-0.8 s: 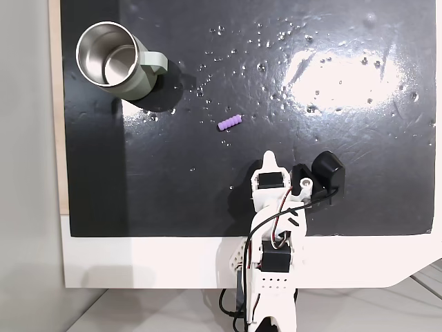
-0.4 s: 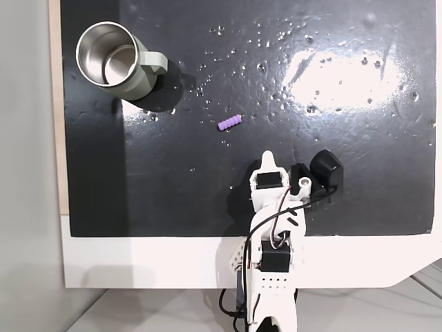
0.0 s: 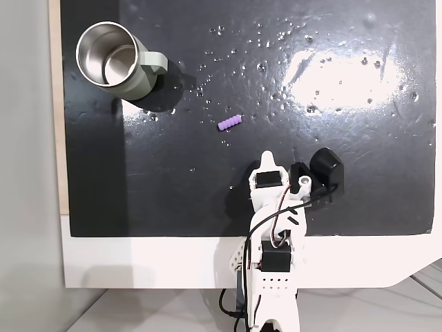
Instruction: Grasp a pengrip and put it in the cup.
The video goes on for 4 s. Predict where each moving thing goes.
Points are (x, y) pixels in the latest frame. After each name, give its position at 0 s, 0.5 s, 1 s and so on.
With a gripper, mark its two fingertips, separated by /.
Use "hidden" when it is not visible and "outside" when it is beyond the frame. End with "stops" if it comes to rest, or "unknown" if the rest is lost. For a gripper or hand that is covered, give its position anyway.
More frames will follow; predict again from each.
gripper: (273, 153)/(273, 153) (258, 137)/(258, 133) (249, 123)/(247, 109) (234, 125)/(230, 107) (232, 126)/(228, 109) (233, 126)/(233, 125) (216, 114)/(215, 113) (155, 94)/(155, 93) (124, 65)/(123, 65)

